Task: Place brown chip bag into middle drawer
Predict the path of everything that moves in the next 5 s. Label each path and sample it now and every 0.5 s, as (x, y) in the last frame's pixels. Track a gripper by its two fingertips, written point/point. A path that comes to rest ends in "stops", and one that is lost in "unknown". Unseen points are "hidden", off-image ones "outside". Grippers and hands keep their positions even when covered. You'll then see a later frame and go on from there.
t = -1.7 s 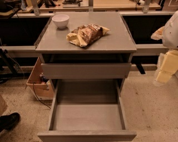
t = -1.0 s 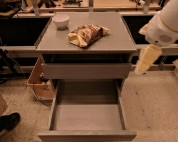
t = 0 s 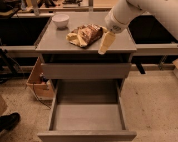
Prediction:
brown chip bag: (87, 35) (87, 35) (87, 35) (87, 35) (86, 35) (87, 33) (87, 31) stops
robot gripper with yellow fingers: (101, 53)/(105, 20) (96, 52)/(103, 22) (89, 50)/(98, 23) (81, 47)/(91, 25) (72, 44)/(84, 26) (75, 41)/(84, 28) (79, 38)/(83, 29) (81, 35)/(83, 29) (82, 33)/(84, 28) (83, 31)/(85, 26) (82, 31)/(84, 27)

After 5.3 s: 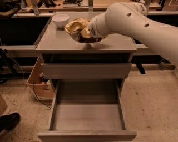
brown chip bag: (86, 31) (84, 44) (83, 64) (84, 78) (84, 83) (93, 90) (101, 97) (103, 103) (106, 109) (104, 109) (103, 109)
robot gripper with yellow fingers: (81, 33)/(83, 28) (80, 47)/(82, 42) (81, 68)/(83, 63) (82, 82)/(84, 76) (81, 87)/(84, 81) (91, 95)/(93, 90) (99, 102)/(100, 97) (101, 107)/(102, 102) (103, 112)/(105, 107) (101, 113)/(103, 108) (100, 113)/(102, 107)

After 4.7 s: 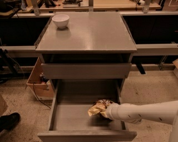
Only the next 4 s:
robot gripper with yellow fingers: (101, 113)/(102, 108) (99, 113)/(101, 107) (95, 115)/(102, 104) (89, 118)/(105, 99) (92, 120)/(109, 95) (96, 122)/(111, 93) (99, 124)/(113, 95) (108, 124)/(122, 93) (128, 123)/(139, 89)

